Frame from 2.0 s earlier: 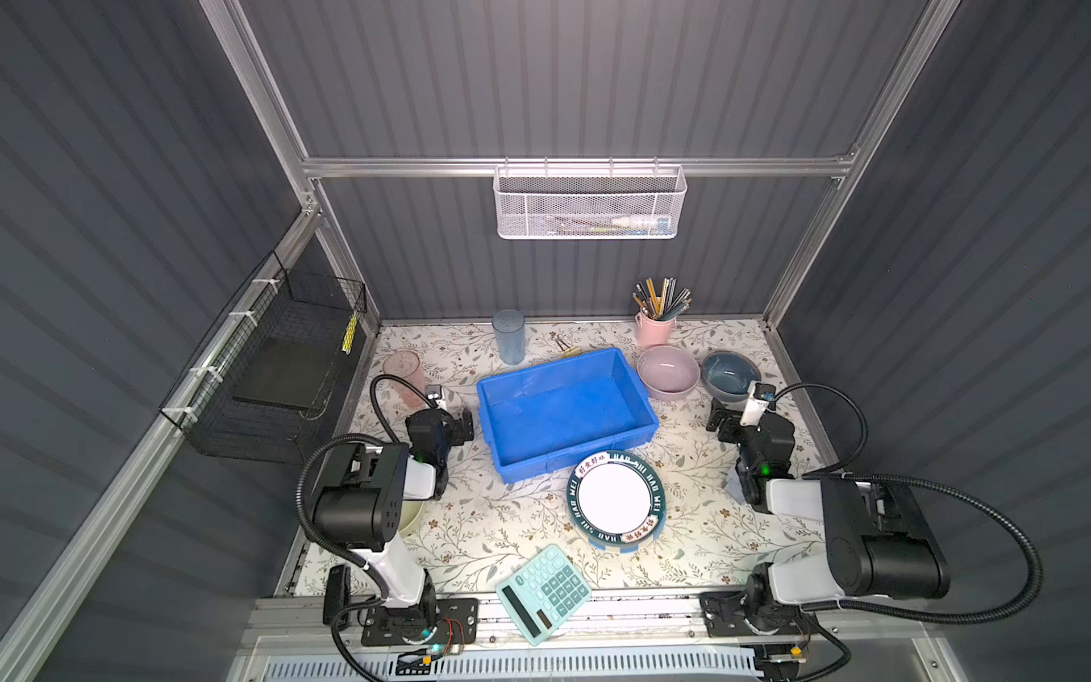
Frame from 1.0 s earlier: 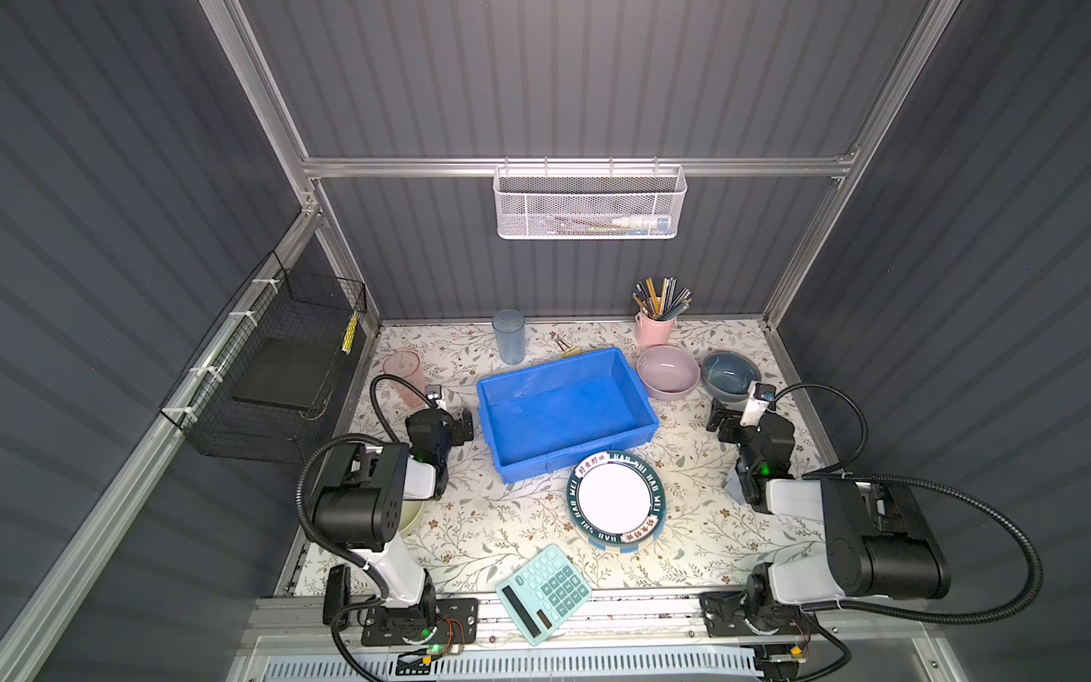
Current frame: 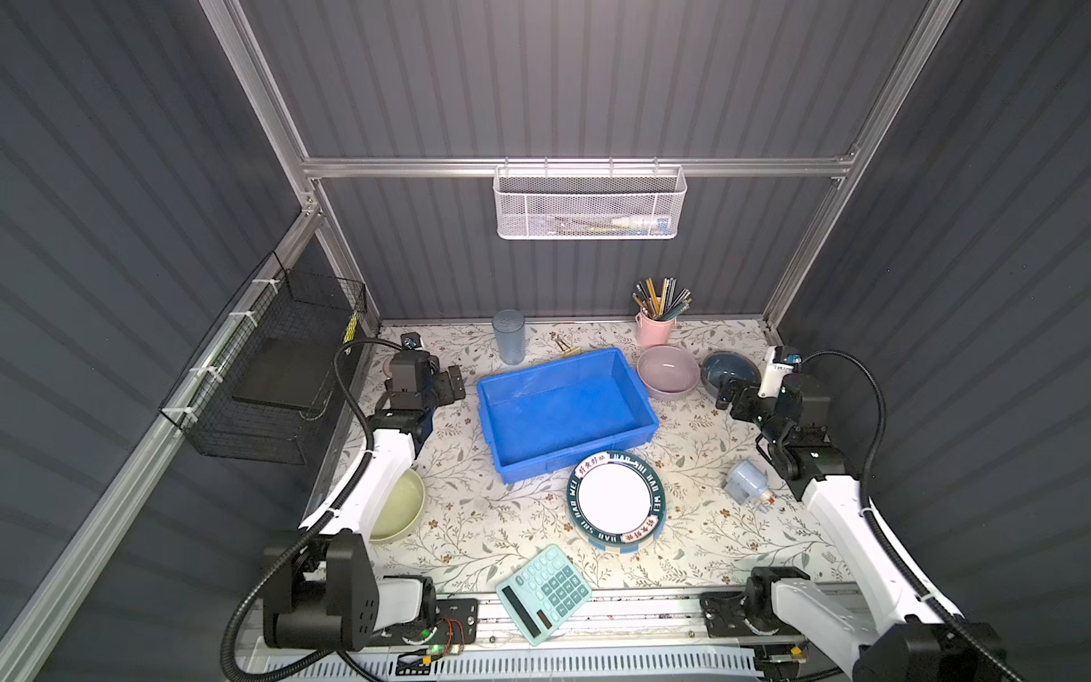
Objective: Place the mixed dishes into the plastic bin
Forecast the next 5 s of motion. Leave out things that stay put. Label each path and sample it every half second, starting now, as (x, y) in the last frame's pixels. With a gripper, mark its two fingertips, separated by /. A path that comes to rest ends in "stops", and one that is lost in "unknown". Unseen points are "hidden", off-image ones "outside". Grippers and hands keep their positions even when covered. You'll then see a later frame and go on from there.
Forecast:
robot's left gripper: (410, 379)/(453, 371) (461, 396)/(504, 394) (495, 435)/(531, 436) (546, 482)/(572, 487) (558, 490)/(575, 492) (565, 496)/(575, 497) (570, 495)/(575, 495) stops
robot's right gripper: (719, 378)/(764, 386) (678, 409)/(718, 411) (659, 444)/(692, 445) (656, 470)/(682, 474) (655, 482)/(672, 488) (653, 489)/(666, 494) (653, 490)/(665, 494) (655, 491)/(667, 495) (656, 492)/(668, 496) (655, 488)/(665, 492) (648, 491)/(654, 493)

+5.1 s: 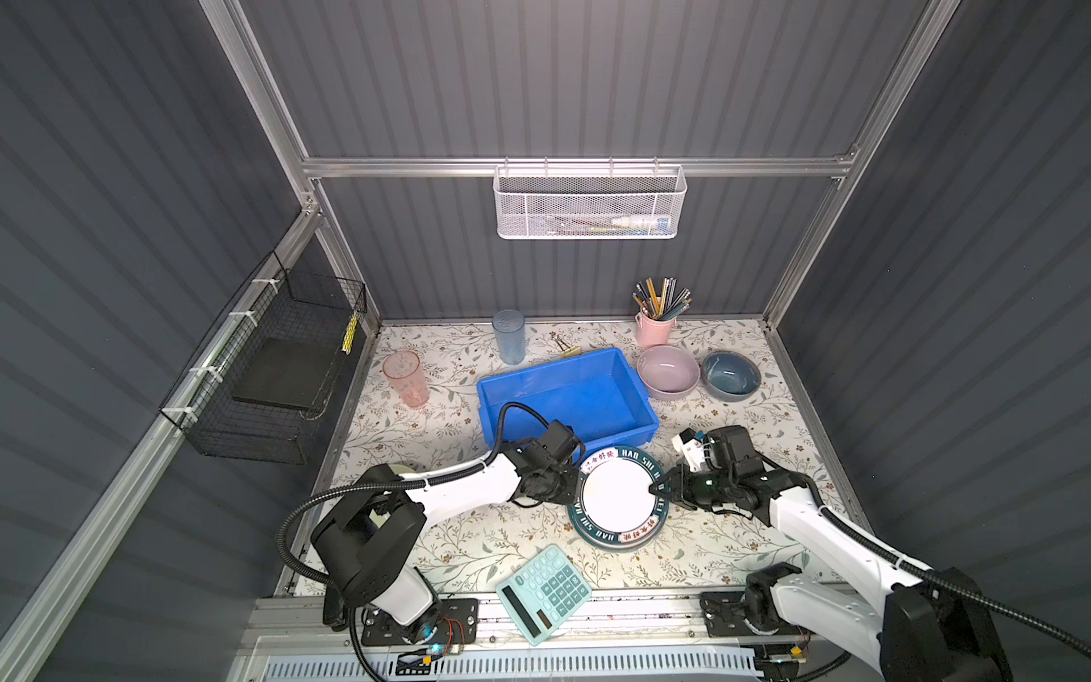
white plate with dark green lettered rim: (619, 496) (619, 496) (622, 496) (626, 471) (619, 433) (598, 408) (576, 408) (561, 413) (547, 418) (539, 422) (539, 424)
robot's left gripper: (573, 490)/(577, 491) (572, 491)/(579, 492) (556, 470)/(581, 476) (506, 439)/(533, 439) (480, 440)/(500, 438) stops
robot's right gripper: (649, 490)/(654, 492) (654, 493)/(656, 493) (659, 492)/(661, 493) (665, 476)/(667, 476) (654, 421)/(656, 422) (630, 395)/(631, 395) (600, 392)/(601, 392) (582, 399)/(584, 399) (570, 404)/(572, 404) (563, 413)/(565, 413) (561, 415)/(568, 416)

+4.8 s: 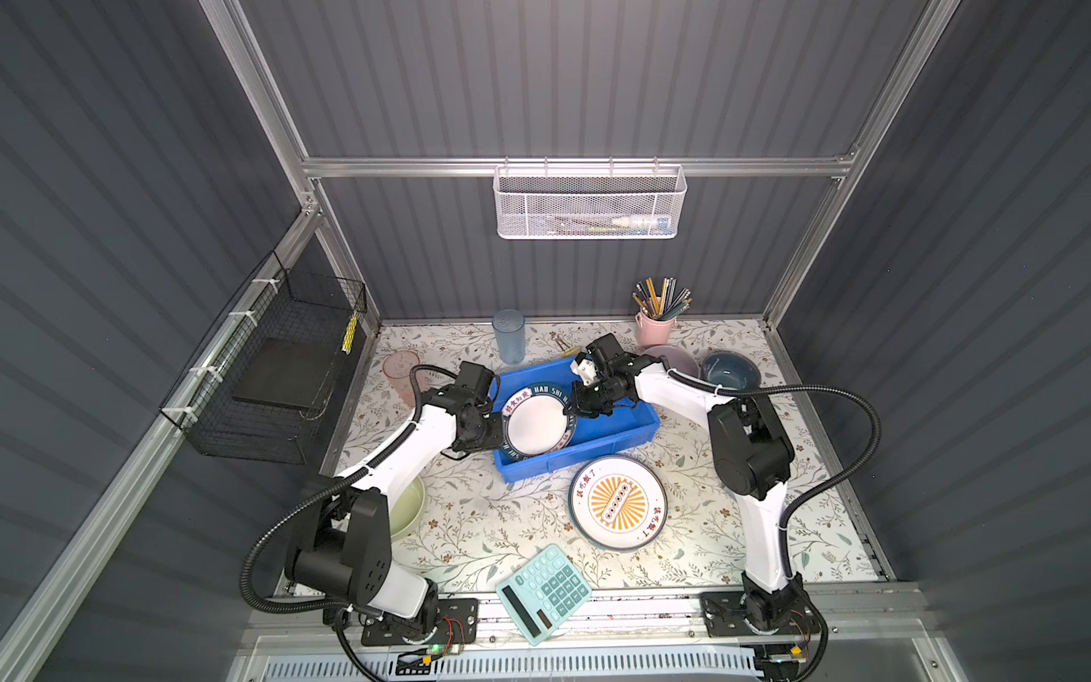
robot's left gripper: (486, 440)/(497, 438) (485, 440)/(498, 438) (485, 440)/(498, 438) (478, 435)/(498, 433) (491, 429)/(514, 430) (523, 449)/(544, 454) (548, 478)/(564, 482) (562, 487)/(573, 490) stops
robot's right gripper: (562, 413)/(565, 414) (562, 416)/(573, 418) (562, 421)/(576, 422) (566, 414)/(586, 412) (583, 397)/(605, 394) (631, 448)/(653, 448) (650, 482)/(669, 485) (651, 492)/(667, 496) stops

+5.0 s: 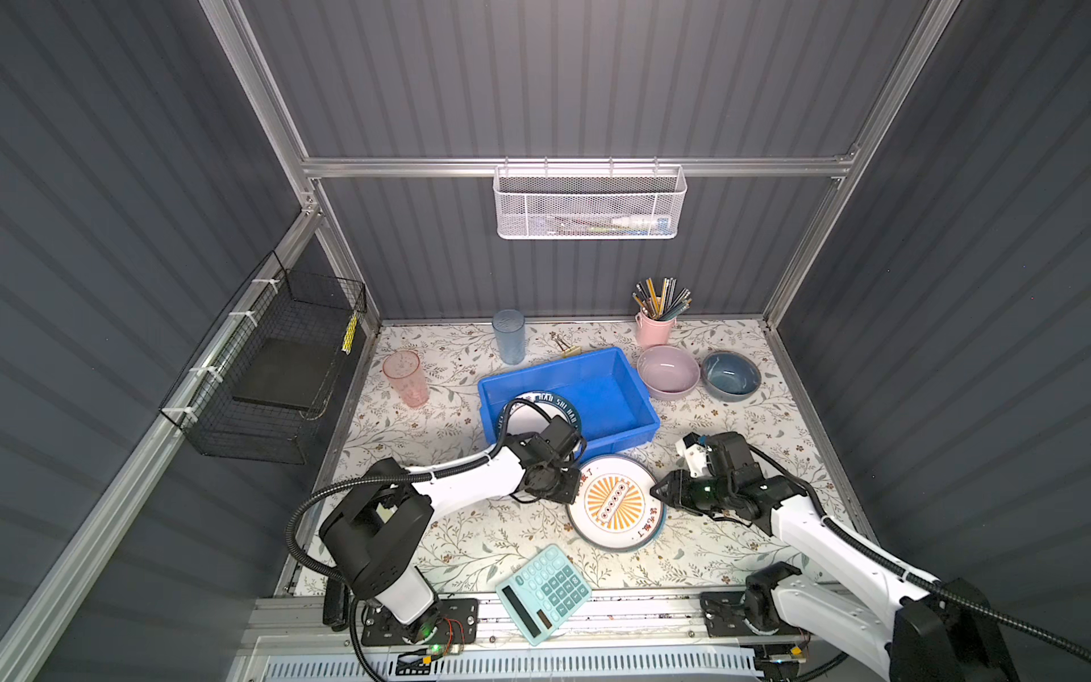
plate with orange sunburst pattern: (614, 501) (612, 498) (615, 498) (619, 498) (624, 494) (626, 477) (617, 429) (597, 397) (569, 402) (553, 414) (550, 418)
robot's left gripper: (570, 490)/(575, 491) (567, 488)/(572, 489) (572, 484)/(576, 486) (573, 487)/(580, 489) (567, 480)/(586, 485) (528, 451)/(555, 455) (487, 444)/(514, 443) (488, 451)/(508, 450) stops
robot's right gripper: (650, 492)/(662, 496) (647, 488)/(657, 491) (646, 492)/(652, 494) (652, 492)/(654, 493) (660, 487)/(662, 488) (665, 469)/(667, 469) (655, 418)/(657, 419) (629, 382)/(631, 382) (597, 392)/(599, 392) (582, 404)/(583, 404) (574, 410)/(576, 410)

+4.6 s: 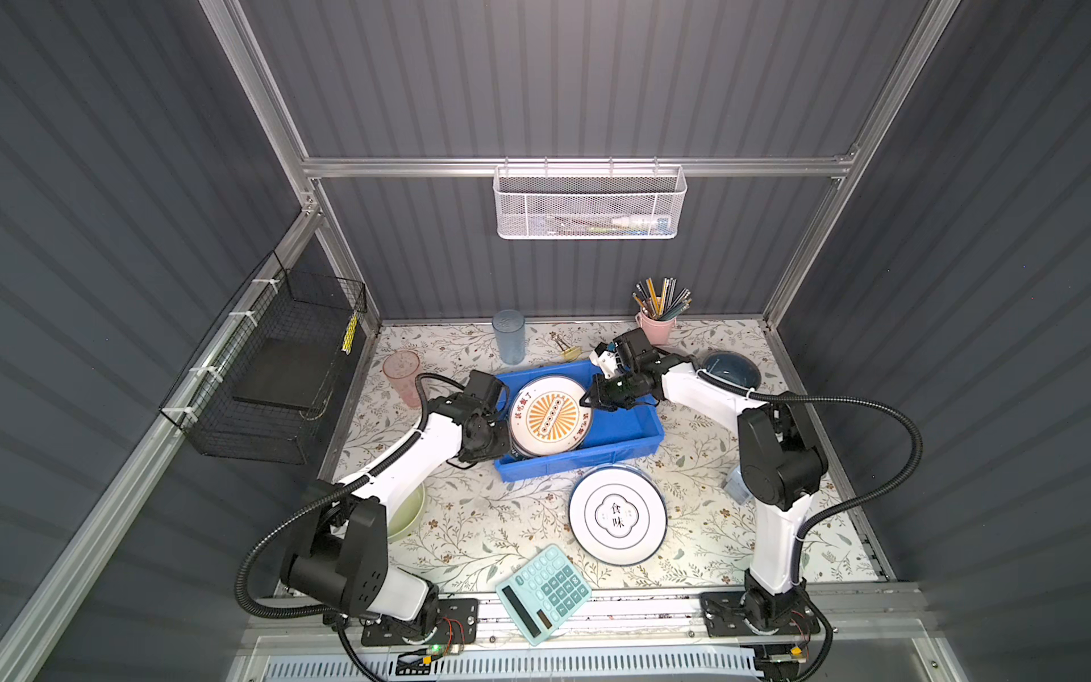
robot's left gripper: (496, 448)/(502, 447) (496, 448)/(500, 447) (495, 447)/(500, 446) (493, 446)/(498, 445) (492, 444)/(496, 442) (491, 442)/(495, 441) (491, 442)/(495, 441) (488, 441)/(498, 438) (480, 427)/(511, 421) (517, 442)/(547, 446) (556, 477)/(577, 483)
robot's right gripper: (579, 404)/(581, 404) (572, 409)/(576, 410) (571, 410)/(582, 411) (567, 413)/(585, 412) (567, 413)/(587, 412) (562, 413)/(582, 411) (557, 414)/(578, 412) (559, 414)/(582, 412) (585, 390)/(609, 387) (622, 438)/(647, 434) (646, 493)/(666, 493)

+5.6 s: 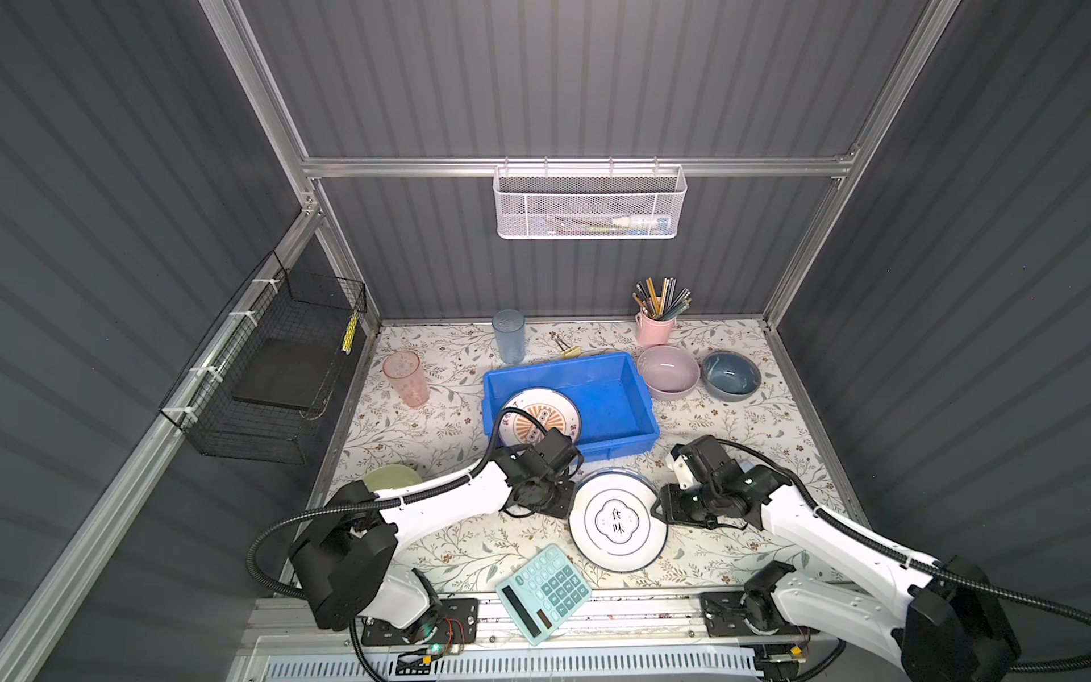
white plate with black Chinese characters: (617, 520) (617, 520) (617, 520) (617, 519) (623, 513) (626, 483) (610, 423) (593, 384) (566, 394) (551, 407) (545, 413)
robot's left gripper: (561, 500)/(575, 504) (569, 507)/(580, 509) (575, 507)/(583, 509) (574, 506)/(585, 508) (577, 490)/(597, 496) (536, 446)/(567, 448) (475, 439)/(500, 433) (479, 449)/(497, 444) (486, 447)/(498, 443) stops
robot's right gripper: (652, 512)/(669, 515) (648, 515)/(662, 518) (648, 515)/(657, 518) (650, 510)/(653, 511) (659, 504)/(661, 505) (662, 471)/(664, 471) (646, 404)/(648, 404) (625, 375)/(627, 375) (595, 383)/(596, 383) (577, 395)/(579, 396) (568, 401)/(570, 402)

